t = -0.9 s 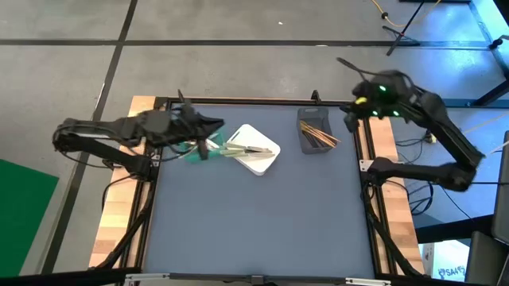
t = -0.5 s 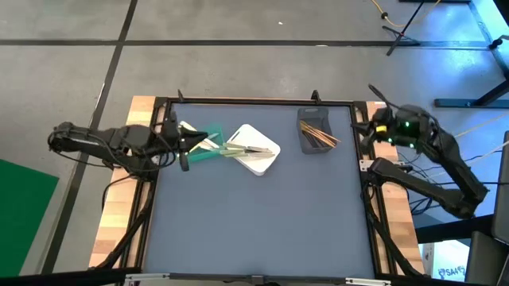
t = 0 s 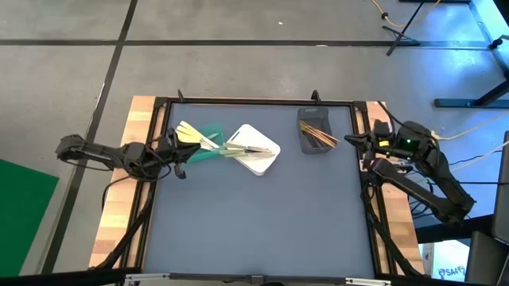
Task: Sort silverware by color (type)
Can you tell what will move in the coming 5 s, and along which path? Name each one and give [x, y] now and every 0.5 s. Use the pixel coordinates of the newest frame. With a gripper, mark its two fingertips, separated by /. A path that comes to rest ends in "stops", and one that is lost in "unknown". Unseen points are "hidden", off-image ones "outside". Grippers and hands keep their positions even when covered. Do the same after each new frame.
robot's left gripper: [201, 144]/[201, 145] [199, 152]/[199, 154] [202, 156]/[202, 157] [202, 152]/[202, 153] stops
robot's right gripper: [345, 137]/[345, 137] [337, 137]/[337, 136] [329, 139]/[329, 139] [330, 138]/[330, 137] [329, 132]/[329, 132] [326, 130]/[326, 130] [319, 145]/[319, 145] [317, 148]/[317, 148] stops

